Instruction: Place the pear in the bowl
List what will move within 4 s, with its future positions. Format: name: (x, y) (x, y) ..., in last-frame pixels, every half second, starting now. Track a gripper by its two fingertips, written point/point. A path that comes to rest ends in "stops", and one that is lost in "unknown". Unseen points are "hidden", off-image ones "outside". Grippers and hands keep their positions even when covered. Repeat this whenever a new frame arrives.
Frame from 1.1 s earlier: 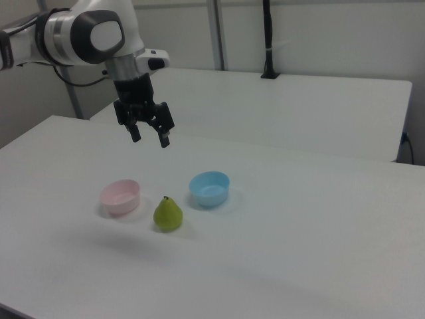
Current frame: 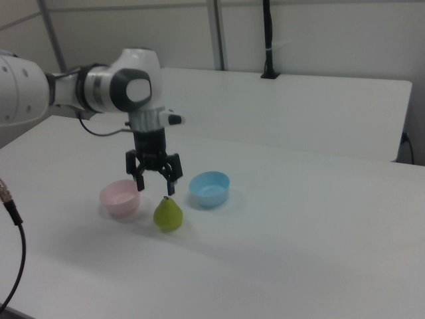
green pear: (168, 215) (166, 214) (165, 194) (164, 169) (163, 144) (145, 162) (126, 181) (120, 189) (122, 190)
gripper: (171, 195)/(144, 192) (179, 214)/(152, 212) (178, 218)/(154, 216) (180, 175)/(155, 175) (177, 150)/(152, 147) (140, 159)/(116, 158) (130, 184)/(107, 184) (133, 184)/(107, 183) (142, 155)/(115, 152)

